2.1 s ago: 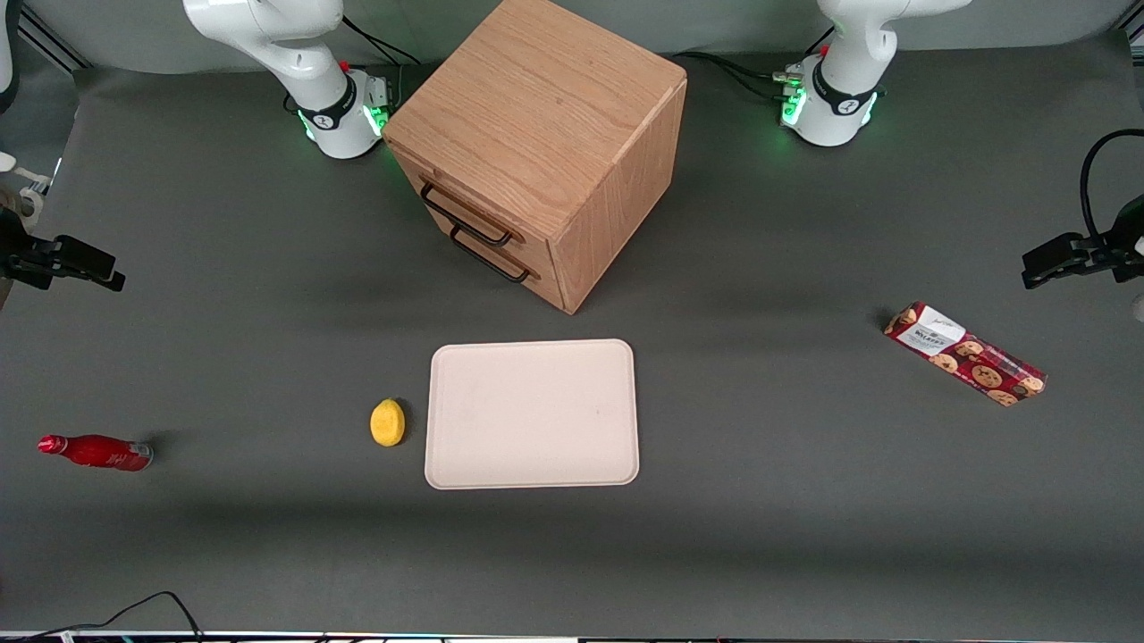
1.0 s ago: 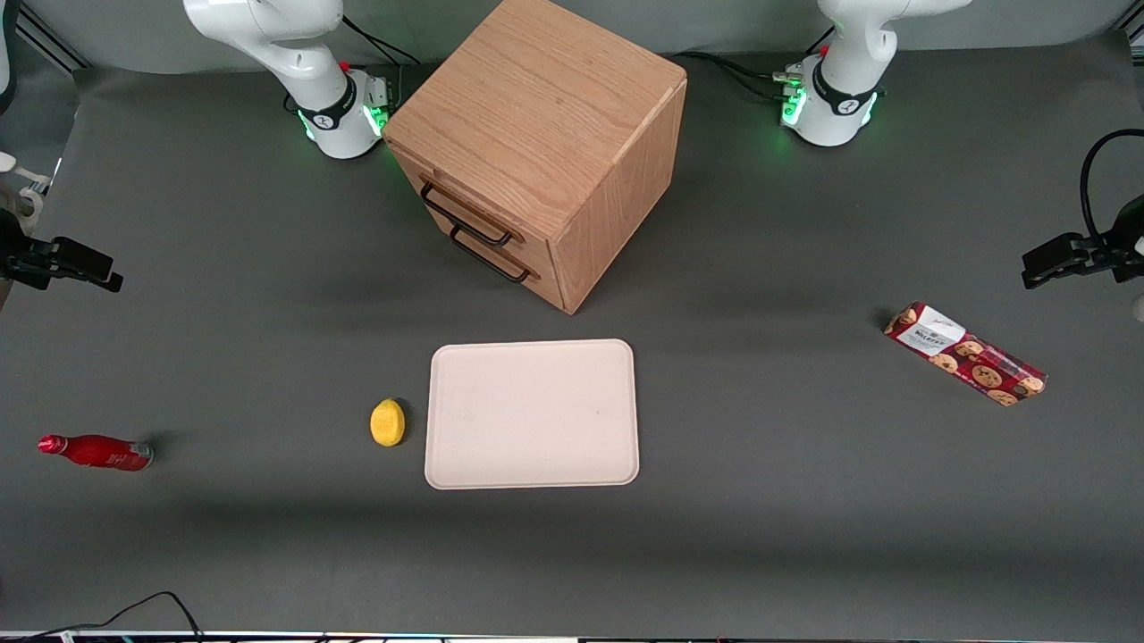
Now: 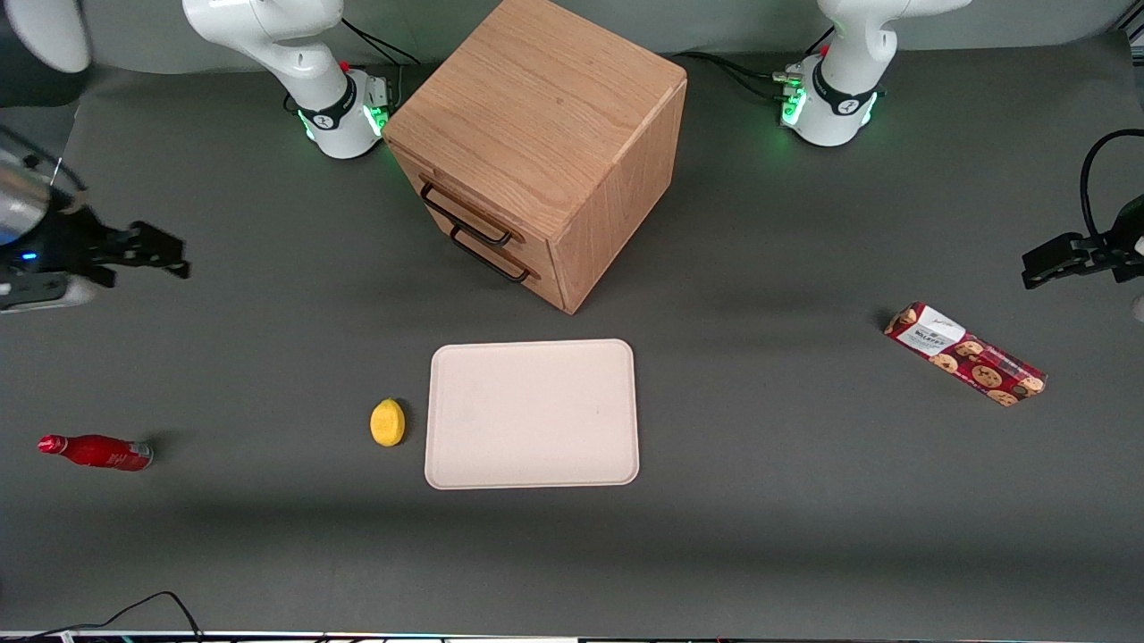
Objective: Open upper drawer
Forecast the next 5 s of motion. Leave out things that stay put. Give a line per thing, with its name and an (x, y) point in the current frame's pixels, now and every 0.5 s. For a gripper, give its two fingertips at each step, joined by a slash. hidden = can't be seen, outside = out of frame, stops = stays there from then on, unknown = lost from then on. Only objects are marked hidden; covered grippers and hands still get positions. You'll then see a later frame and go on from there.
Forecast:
wooden upper drawer with black handle: (536, 148) (536, 148) (536, 148) (536, 148) (536, 148) (536, 148) (536, 148) (536, 148) (536, 148) (528, 158) (504, 188)
gripper: (118, 281)/(187, 273) (240, 249)/(307, 224) (347, 207)/(406, 169) (387, 197)/(436, 150) (393, 238)/(434, 190) (419, 250)/(456, 206) (429, 247)/(463, 204) (434, 254)/(466, 209) (436, 261)/(467, 218) (431, 272)/(461, 228) (409, 305)/(435, 259)

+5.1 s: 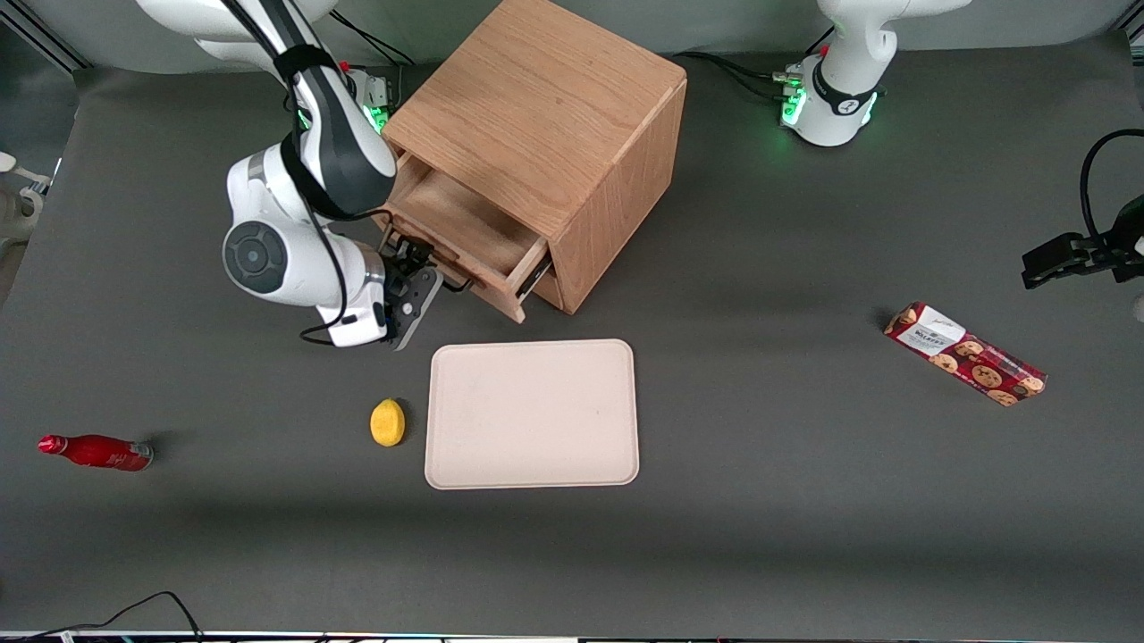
wooden upper drawer with black handle: (499, 195) (481, 215) (464, 235) (450, 251) (437, 266) stops
gripper: (404, 313)/(431, 266) (388, 340)/(415, 292) (371, 364)/(397, 315) (355, 382)/(382, 333) (340, 397)/(368, 348) (335, 402)/(363, 353) (333, 402)/(361, 352) (293, 384)/(324, 332) (200, 294)/(247, 240) (183, 254)/(251, 222) (134, 250)/(201, 236)

